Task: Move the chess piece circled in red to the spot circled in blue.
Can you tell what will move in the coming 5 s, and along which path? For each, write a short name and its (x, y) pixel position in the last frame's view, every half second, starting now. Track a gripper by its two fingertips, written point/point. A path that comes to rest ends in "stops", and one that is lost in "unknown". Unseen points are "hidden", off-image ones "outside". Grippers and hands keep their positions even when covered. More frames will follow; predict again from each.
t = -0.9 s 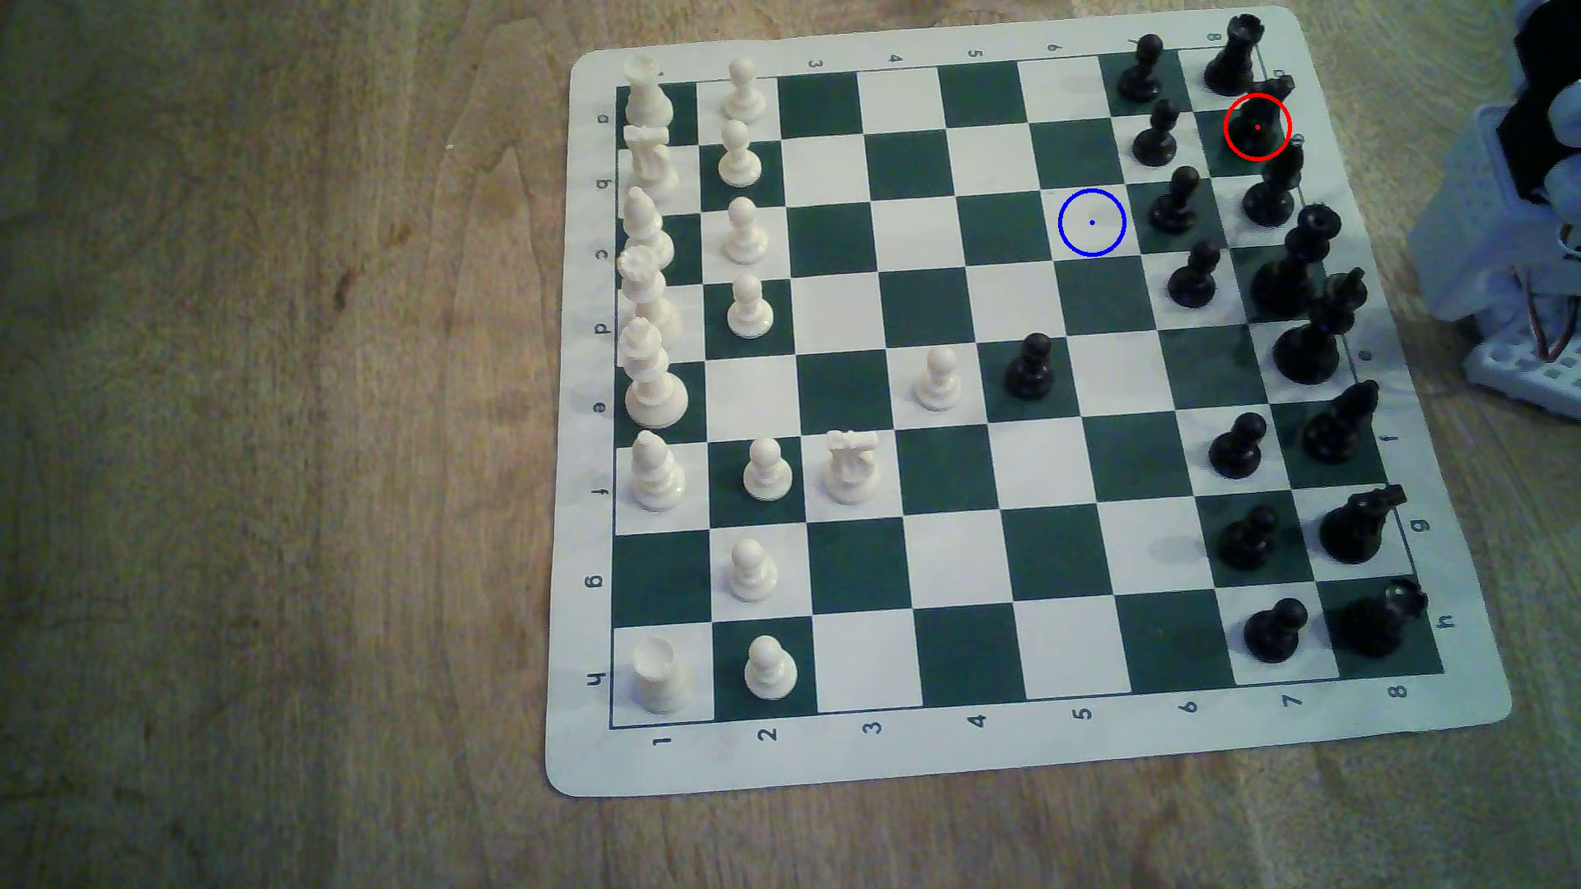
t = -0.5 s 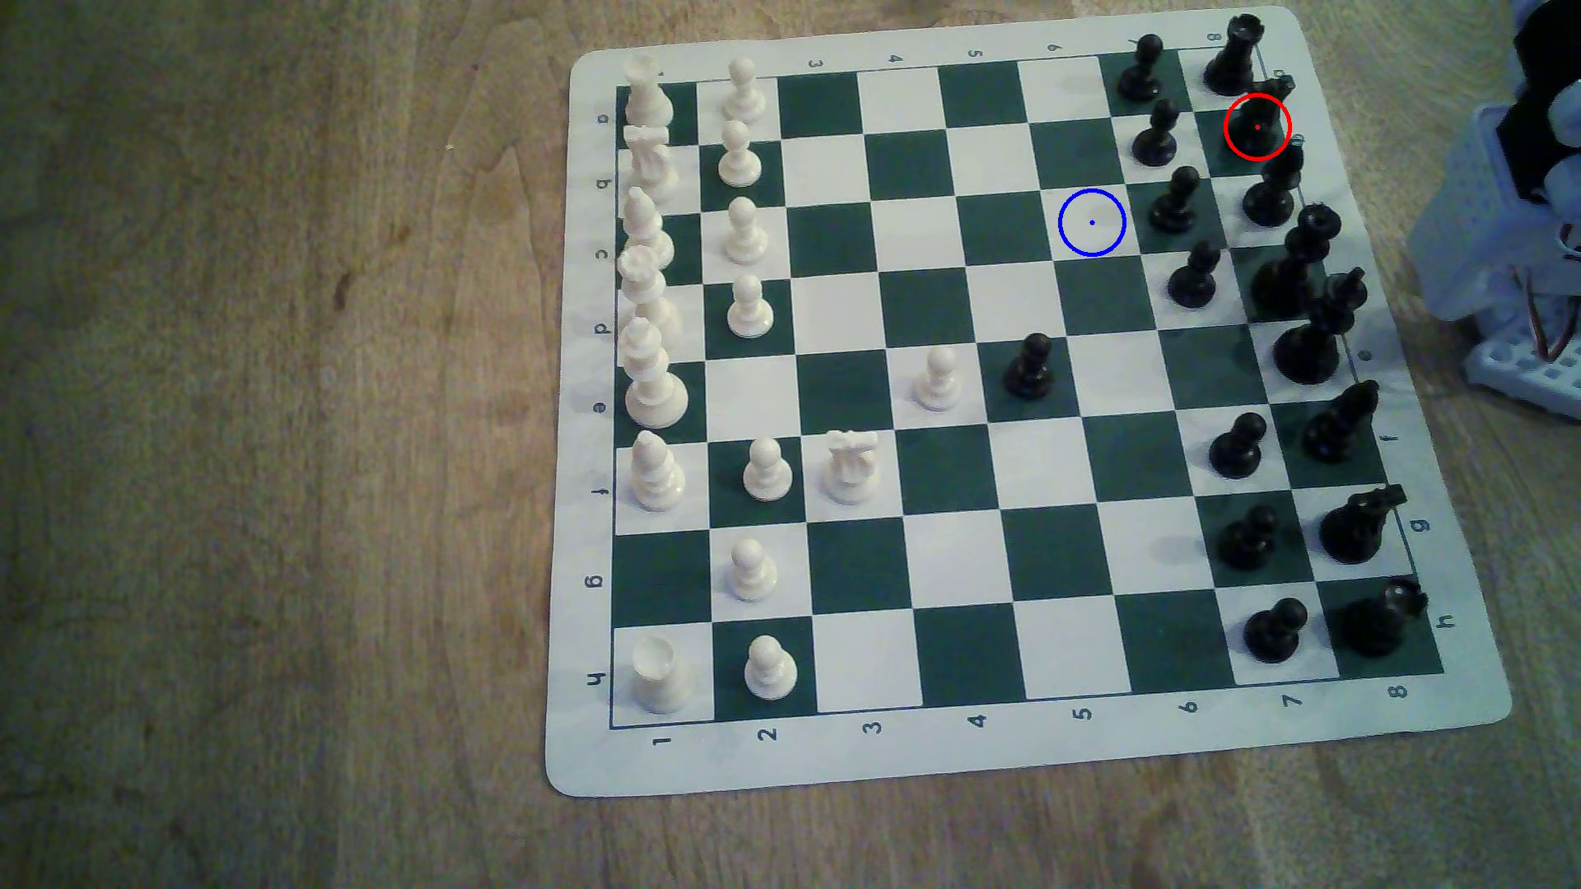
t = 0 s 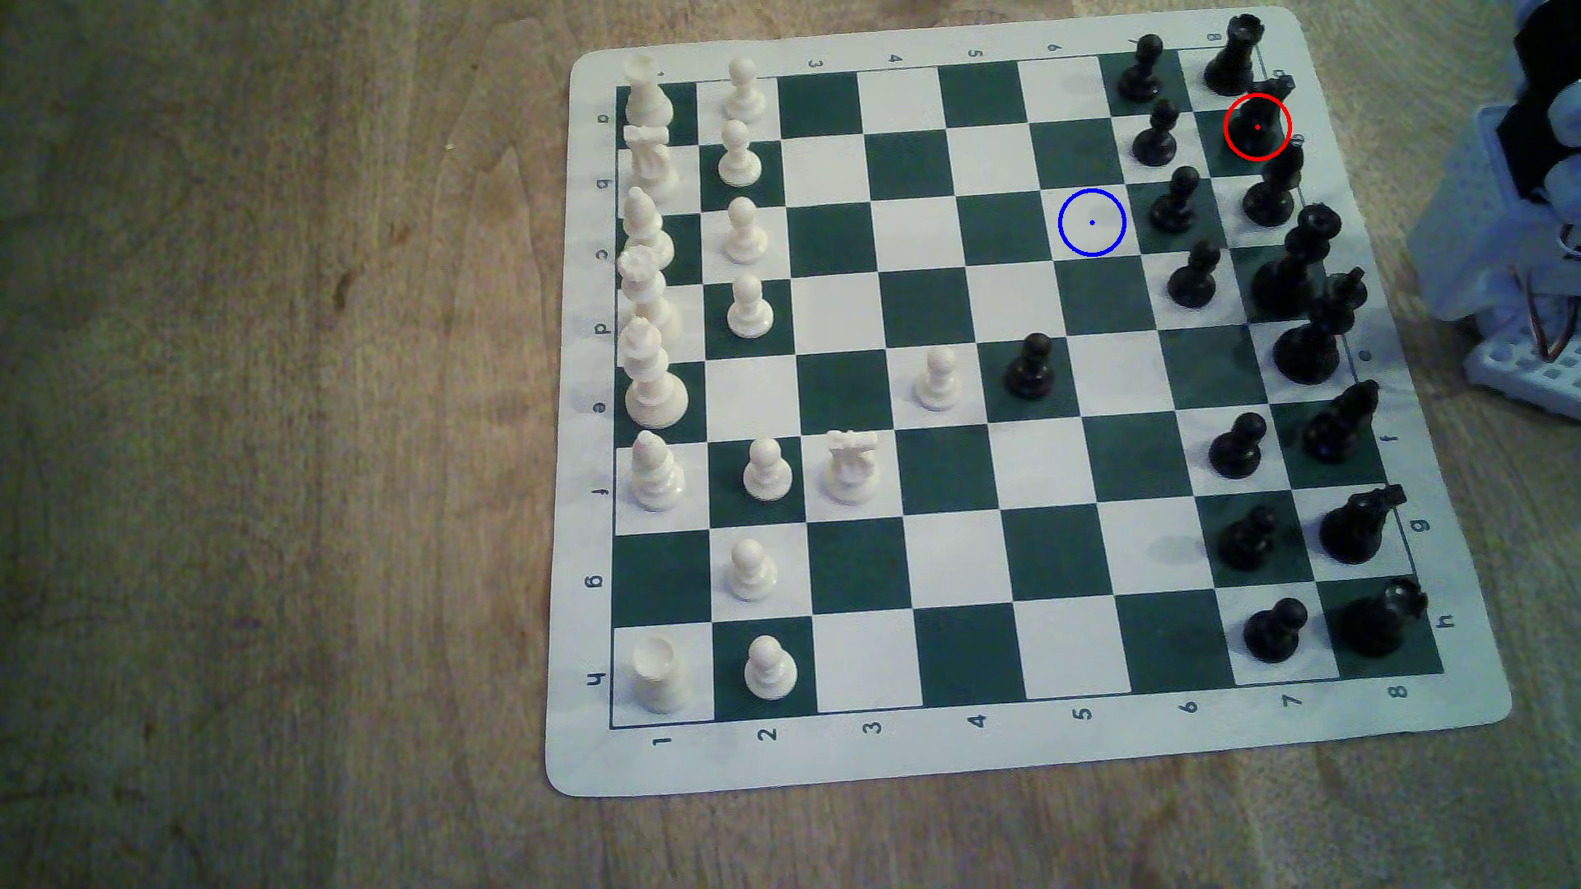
gripper: outside outside outside (1180, 30)/(1185, 71) (1213, 16)/(1213, 16) (1257, 49)/(1256, 69) (1264, 73)/(1262, 96) (1259, 68)/(1256, 94) (1254, 81)/(1251, 107) stops

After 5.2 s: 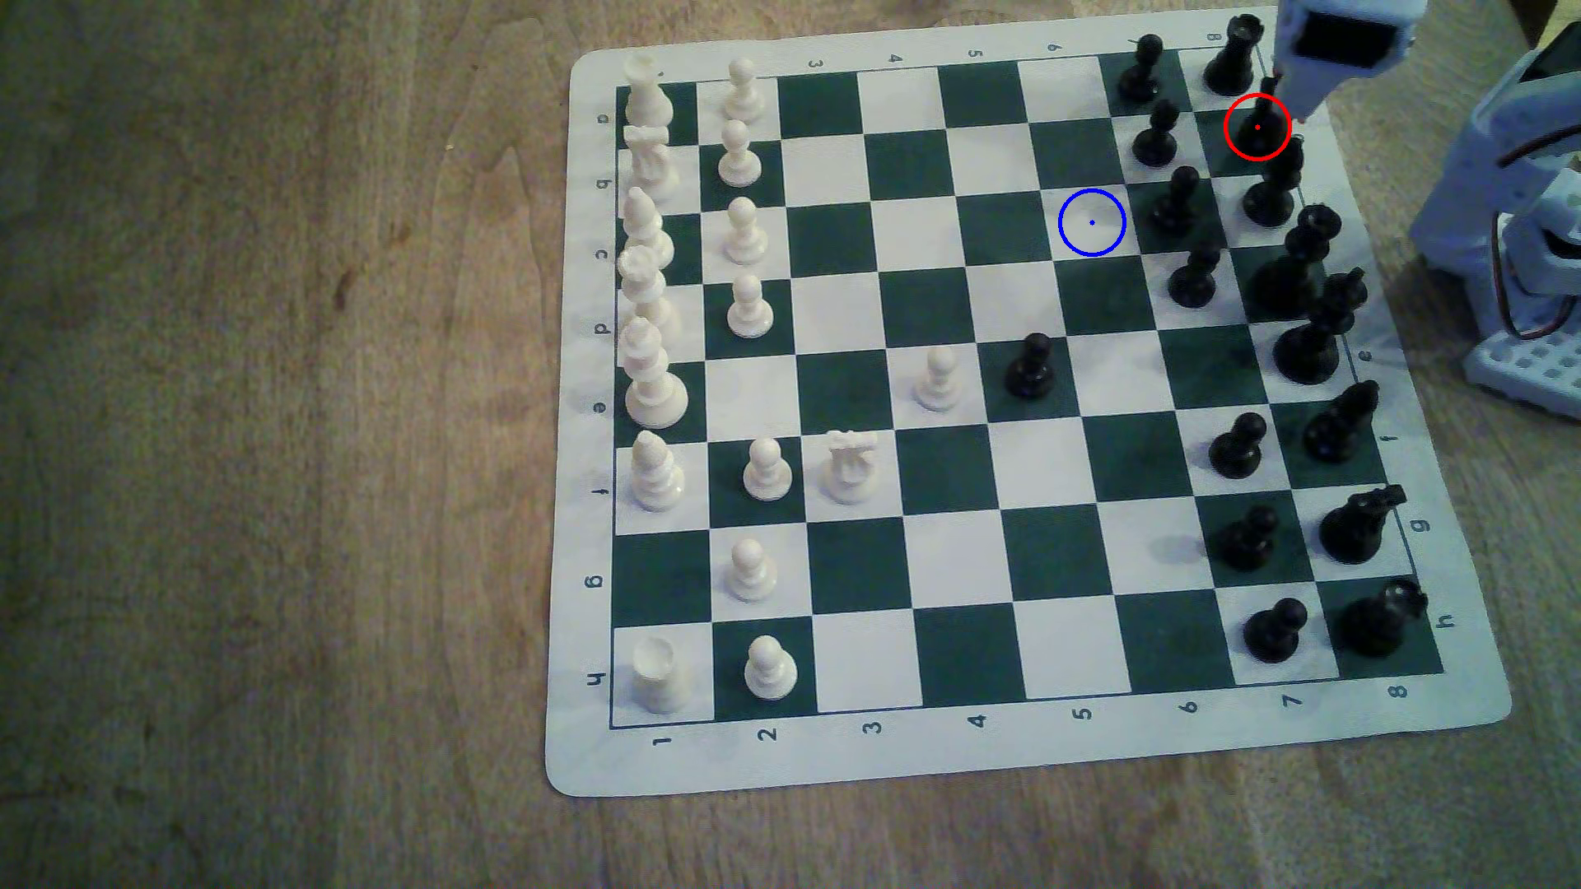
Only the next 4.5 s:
black chess knight: (1267, 114) (1219, 89) (1174, 79) (1140, 128) (1106, 178) (1100, 184) (1099, 197) stops
gripper: (1270, 100)/(1269, 105) (1263, 0)/(1262, 6) (1175, 80)/(1176, 87) (1119, 165)/(1120, 171) (1105, 194)/(1106, 200) (1094, 178)/(1095, 184) (1103, 191)/(1104, 196) (1093, 189)/(1094, 196) (1100, 203)/(1104, 238) (1110, 158)/(1112, 205)

